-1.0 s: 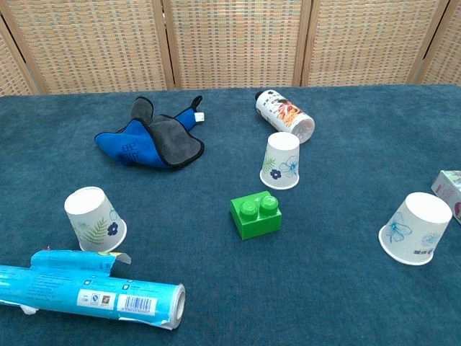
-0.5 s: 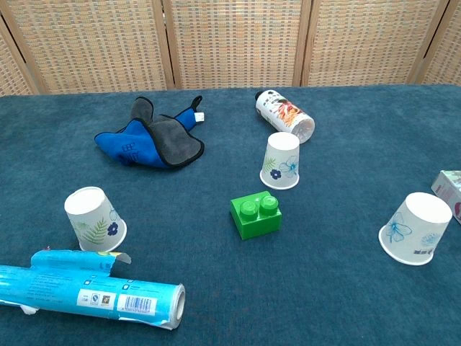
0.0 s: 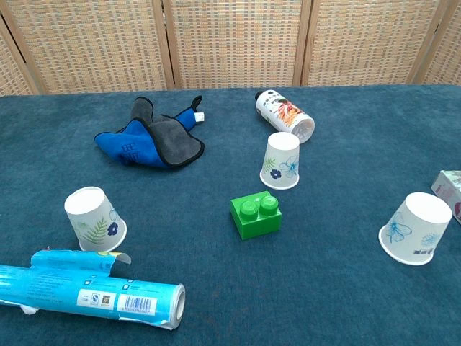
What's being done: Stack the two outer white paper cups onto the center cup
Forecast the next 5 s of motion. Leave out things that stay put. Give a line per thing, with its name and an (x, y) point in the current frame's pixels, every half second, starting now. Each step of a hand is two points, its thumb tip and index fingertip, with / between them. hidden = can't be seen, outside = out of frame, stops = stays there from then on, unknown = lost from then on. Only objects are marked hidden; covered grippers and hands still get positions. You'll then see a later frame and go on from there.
white paper cup with green fern print: (95, 219) (95, 219) (95, 219) (95, 219) (95, 219) (95, 219) (100, 207) (152, 154) (238, 118) (275, 121) (283, 151)
left robot hand: outside outside outside (12, 188)/(59, 133) (44, 212)/(90, 164) (67, 227)/(103, 186) (80, 214)/(103, 180) (134, 159)/(153, 125) (225, 121)/(240, 88) (263, 123)/(279, 92) (272, 133)/(295, 95)

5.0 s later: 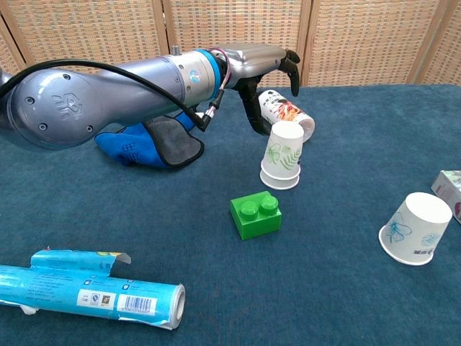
white paper cup with blue flower print: (415, 228) (415, 228) (415, 228) (415, 228) (415, 228) (415, 228) (408, 214) (374, 161) (324, 127) (299, 123) (288, 136)
left robot hand: (272, 133)/(295, 95) (185, 110)/(218, 50) (16, 55)/(1, 26) outside outside outside outside outside outside outside outside
right robot hand: outside outside outside (460, 198)/(439, 145) (460, 219)/(427, 165) (449, 238)/(413, 190) (431, 226)/(406, 186) (393, 172)/(376, 133) (341, 136)/(327, 97) (312, 131)/(300, 95) (306, 134)/(289, 96)

